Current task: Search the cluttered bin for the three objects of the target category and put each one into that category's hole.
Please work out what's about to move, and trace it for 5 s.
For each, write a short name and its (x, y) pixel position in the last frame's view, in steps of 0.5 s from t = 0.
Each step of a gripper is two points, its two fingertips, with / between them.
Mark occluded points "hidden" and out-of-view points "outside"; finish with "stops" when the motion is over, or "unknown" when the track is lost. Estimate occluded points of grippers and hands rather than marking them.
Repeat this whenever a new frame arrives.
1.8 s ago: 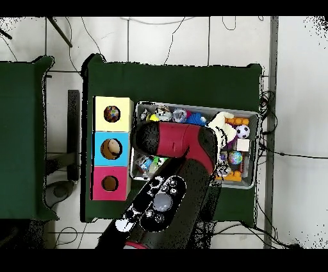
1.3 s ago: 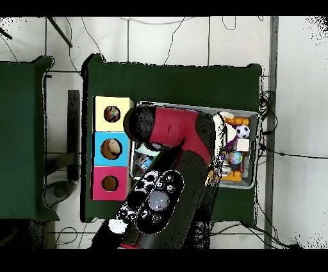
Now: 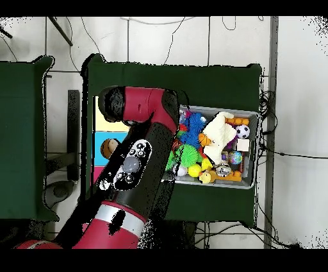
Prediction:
gripper: (161, 108)/(169, 115) (165, 100)/(172, 107) (167, 108)/(175, 115) (168, 115)/(175, 122) (166, 117)/(173, 125) (165, 122)/(172, 130) (162, 116)/(170, 123) (160, 111)/(168, 118) (161, 117)/(169, 124) (163, 131)/(171, 139) (166, 137)/(174, 144)

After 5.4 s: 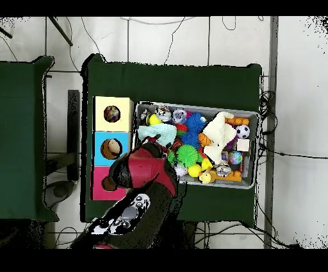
gripper: (164, 137)/(173, 143) (165, 137)/(174, 142) (174, 133)/(176, 134) (182, 131)/(183, 131) (174, 128)/(184, 134) (167, 135)/(176, 141) (163, 132)/(170, 140) (153, 125)/(159, 133) (142, 126)/(147, 134) (141, 131)/(145, 140) (141, 133)/(145, 139)

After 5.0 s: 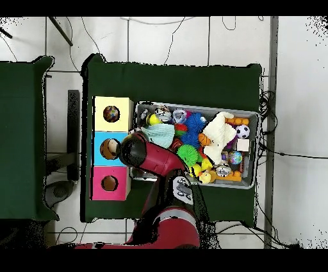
gripper: (142, 134)/(145, 138) (144, 139)/(144, 139) (144, 138)/(145, 140) (142, 133)/(147, 141) (144, 132)/(149, 140) (146, 134)/(150, 139) (150, 137)/(150, 137) (151, 136)/(151, 136) (156, 141)/(156, 141) (162, 132)/(162, 132) (169, 125)/(169, 125)

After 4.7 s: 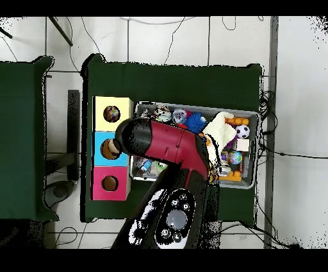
gripper: (165, 130)/(165, 130) (169, 125)/(174, 130) (165, 134)/(173, 142) (156, 141)/(165, 148) (172, 140)/(179, 148) (175, 143)/(182, 150) (167, 141)/(175, 148) (166, 137)/(174, 144) (166, 136)/(173, 143) (154, 138)/(162, 145) (156, 136)/(164, 143)

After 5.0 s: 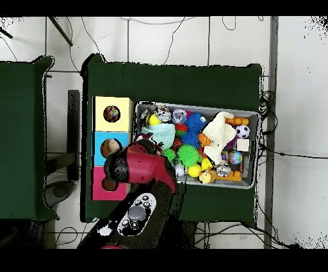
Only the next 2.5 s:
gripper: (156, 136)/(164, 143) (166, 125)/(174, 131) (167, 125)/(175, 132) (163, 127)/(171, 133) (169, 125)/(177, 131) (176, 123)/(186, 128)

